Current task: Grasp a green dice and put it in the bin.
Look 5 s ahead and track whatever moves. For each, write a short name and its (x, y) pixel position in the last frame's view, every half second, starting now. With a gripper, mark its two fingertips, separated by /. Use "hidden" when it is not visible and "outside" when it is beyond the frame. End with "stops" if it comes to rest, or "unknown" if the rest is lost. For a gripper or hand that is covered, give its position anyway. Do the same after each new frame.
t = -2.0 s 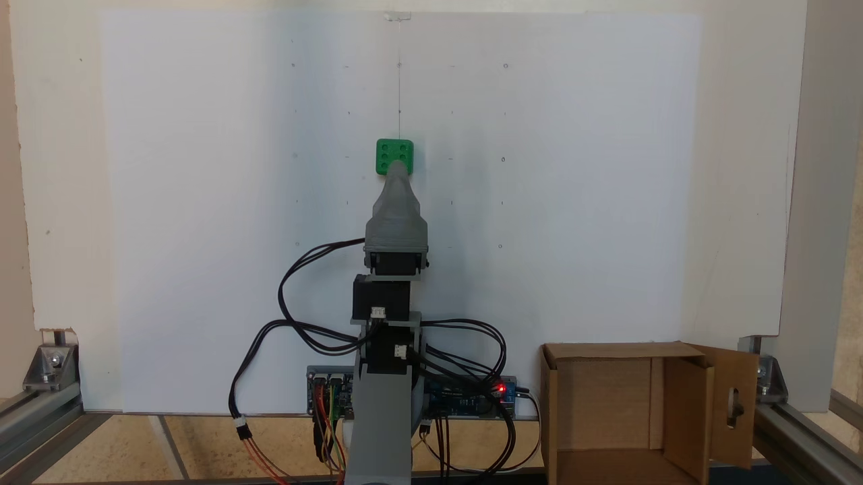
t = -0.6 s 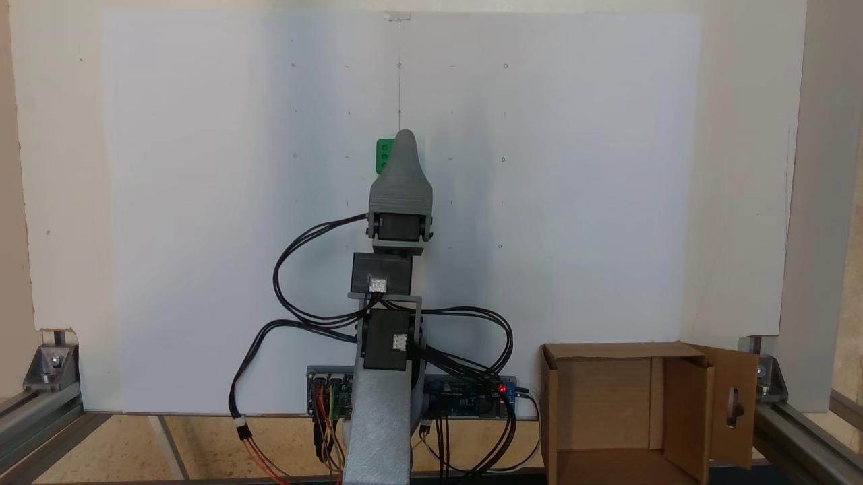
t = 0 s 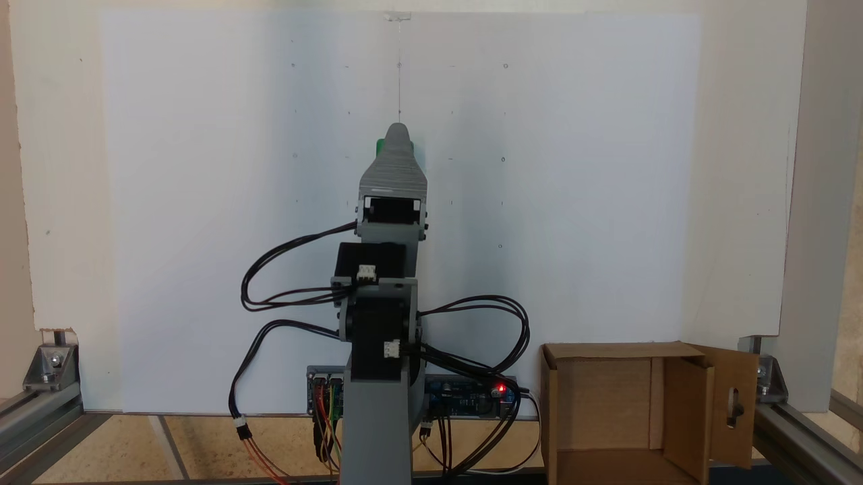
gripper: (400, 122)/(392, 169) (394, 168)/(387, 225) (392, 135)/(386, 192) (391, 123)/(386, 180) (392, 114)/(387, 169) (394, 126)/(388, 180) (393, 130)/(388, 183) (393, 133)/(387, 186) (394, 131)/(388, 183) (400, 131)/(389, 181) (401, 131)/(390, 180)

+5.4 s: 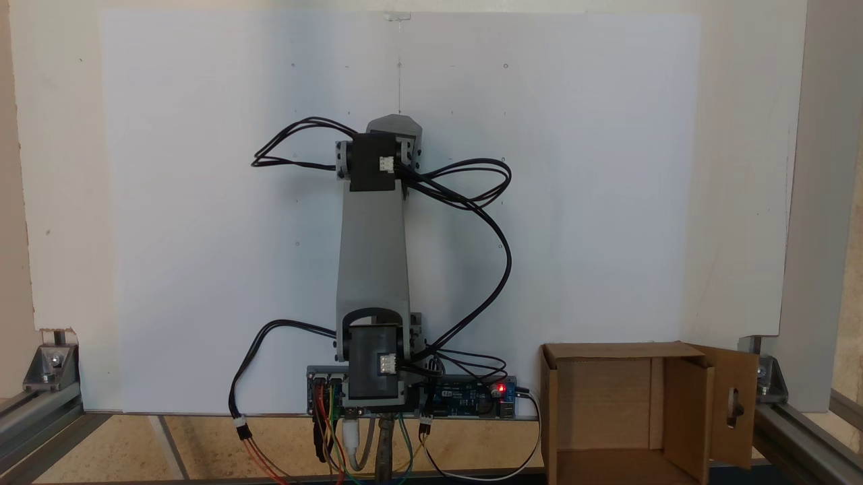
green dice: hidden hidden hidden hidden hidden hidden hidden hidden (639, 380) (634, 406) (617, 401)
gripper: (402, 131)/(391, 180) (402, 126)/(394, 176) (402, 129)/(395, 177) (401, 134)/(395, 177) (402, 136)/(396, 176) (401, 154)/(397, 179) (410, 164)/(403, 193) (539, 219)/(517, 241) (679, 406)/(647, 404) (660, 417)/(631, 418) (688, 430)/(638, 428)

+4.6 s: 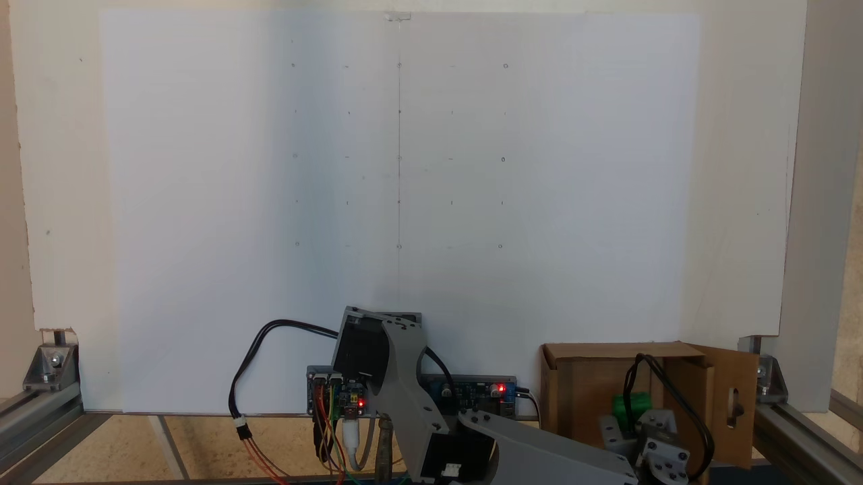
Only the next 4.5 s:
green dice: (632, 411) (614, 399) stops
gripper: (663, 418)/(634, 419) (713, 428)/(651, 422) (652, 188)/(592, 216) (393, 96)/(389, 146) (418, 110)/(410, 144) (407, 136)/(402, 147) (401, 166)/(398, 155) (401, 182)/(398, 172) stops

